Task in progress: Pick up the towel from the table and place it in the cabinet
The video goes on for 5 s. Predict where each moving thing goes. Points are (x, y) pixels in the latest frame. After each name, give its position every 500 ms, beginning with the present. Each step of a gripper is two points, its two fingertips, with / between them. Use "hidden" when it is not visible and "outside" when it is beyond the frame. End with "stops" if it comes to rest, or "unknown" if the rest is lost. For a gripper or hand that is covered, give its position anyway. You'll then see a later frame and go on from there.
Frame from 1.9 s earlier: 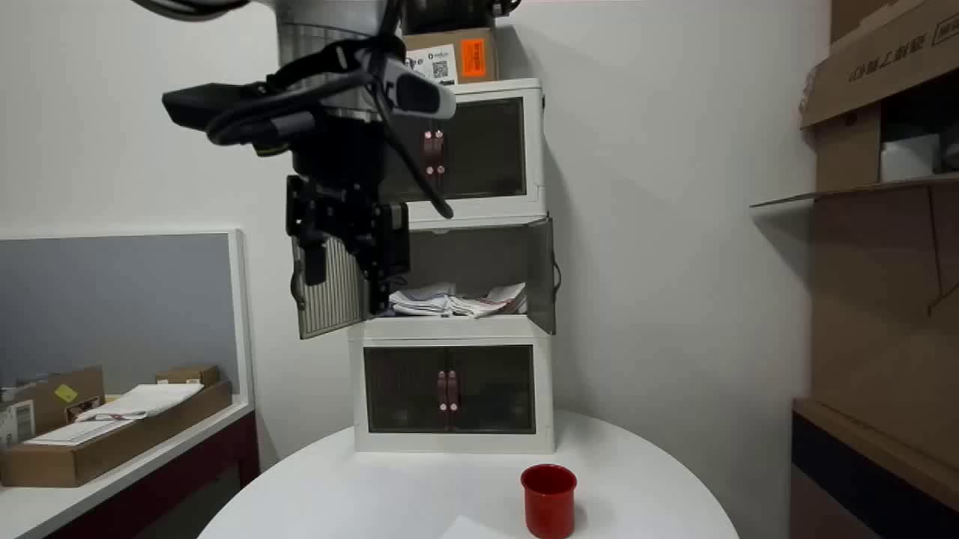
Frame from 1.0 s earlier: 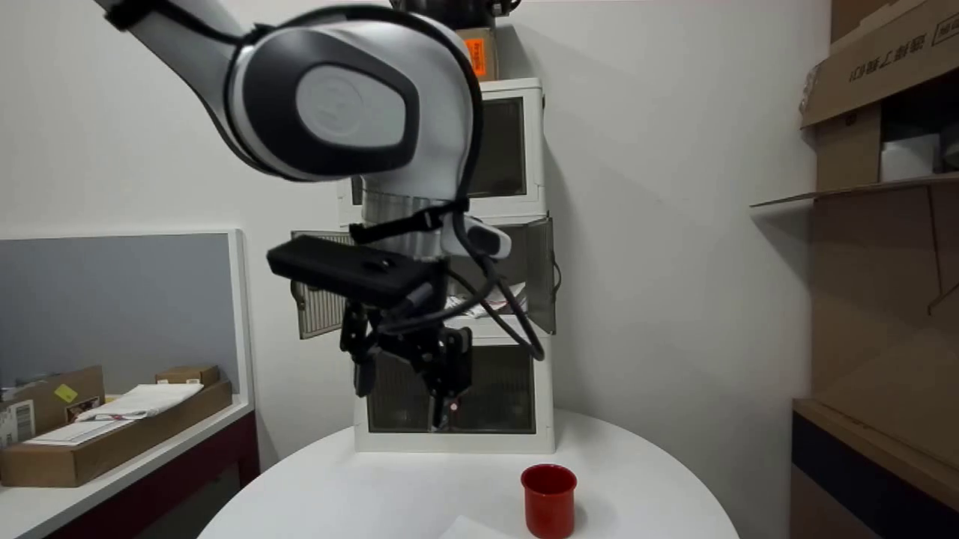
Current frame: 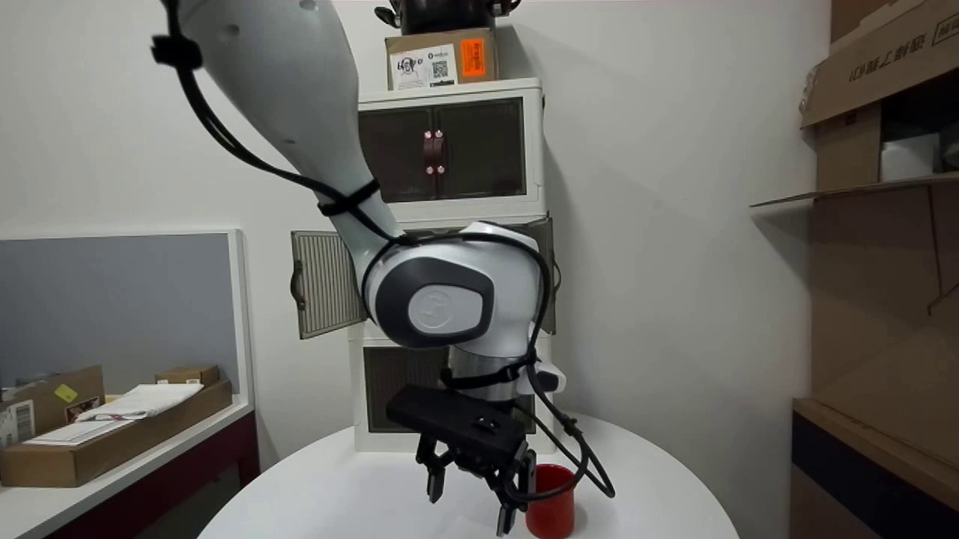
white towel with blue stripes: (477, 535) hidden hidden hidden hidden hidden hidden hidden hidden (477, 455) (481, 358)
gripper: (500, 532)/(438, 502) outside/(468, 537) outside outside outside outside outside outside outside (460, 404)/(458, 401) (473, 314)/(471, 312)

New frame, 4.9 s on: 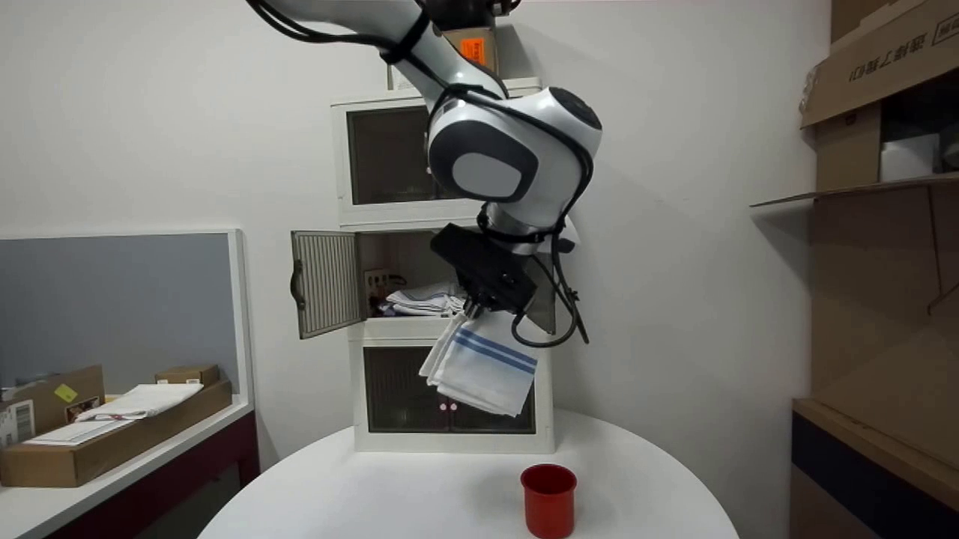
white towel with blue stripes: (481, 362) (479, 329) (477, 299) (472, 299) (470, 301) (466, 303) (457, 306) (457, 307) (457, 308) (455, 303) (454, 299)
gripper: (471, 322)/(469, 320) (469, 278)/(467, 277) (469, 265)/(467, 264) (456, 266)/(454, 265) (457, 266)/(455, 265) (451, 268)/(450, 267) (441, 278)/(439, 277) (457, 284)/(455, 283) (458, 280)/(456, 280) (461, 272)/(459, 272) (464, 272)/(462, 271)

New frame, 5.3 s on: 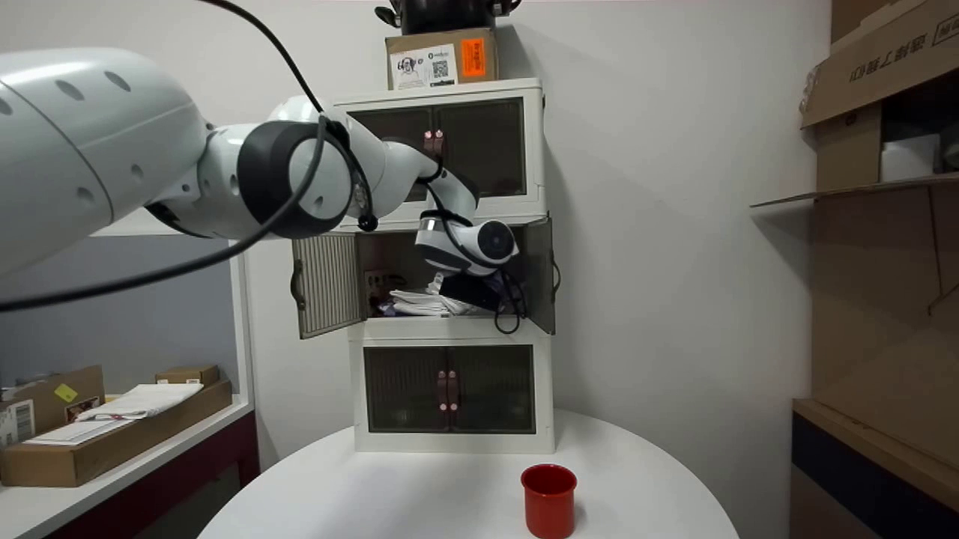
gripper: (465, 273)/(463, 272) (473, 274)/(453, 266) (478, 278)/(450, 261) (480, 288)/(452, 269) (475, 283)/(445, 263) (457, 275)/(423, 249) (487, 320)/(441, 305) (501, 325)/(449, 327) (453, 301)/(401, 294) (422, 262)/(365, 255) (425, 226)/(369, 228)

